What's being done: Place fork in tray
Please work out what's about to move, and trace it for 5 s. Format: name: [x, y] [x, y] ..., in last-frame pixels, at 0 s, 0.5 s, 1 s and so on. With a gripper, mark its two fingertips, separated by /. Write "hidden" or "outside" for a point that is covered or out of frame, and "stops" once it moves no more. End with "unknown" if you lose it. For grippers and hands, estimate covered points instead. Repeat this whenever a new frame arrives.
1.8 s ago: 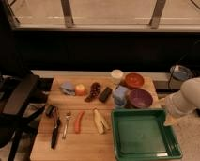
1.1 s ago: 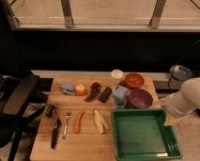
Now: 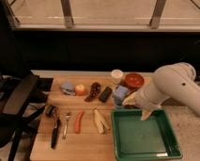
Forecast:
robot's right gripper: [144, 118]/[126, 103] [134, 120]/[114, 108] [131, 113]/[110, 105] [106, 106]/[85, 103] [90, 106]/[70, 104] [88, 104]/[67, 103] [81, 105]/[62, 104] [75, 108]/[56, 108] [73, 109]/[55, 108] [74, 110]/[56, 110] [76, 113]/[59, 114]

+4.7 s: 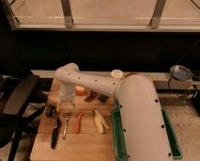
silver fork: [66, 125] [66, 125] [66, 125] [65, 124] [63, 121] [68, 118] [75, 116] [89, 113] [106, 113] [125, 117] [127, 123]
robot's right gripper: [75, 112]/[57, 112] [77, 114]/[60, 116] [74, 118]/[62, 118] [69, 117]/[67, 117] [66, 115]/[64, 115] [72, 111]/[70, 111] [81, 113]/[80, 113] [92, 111]/[91, 111] [112, 111]/[110, 110] [129, 118]/[128, 116] [131, 126]/[130, 124]

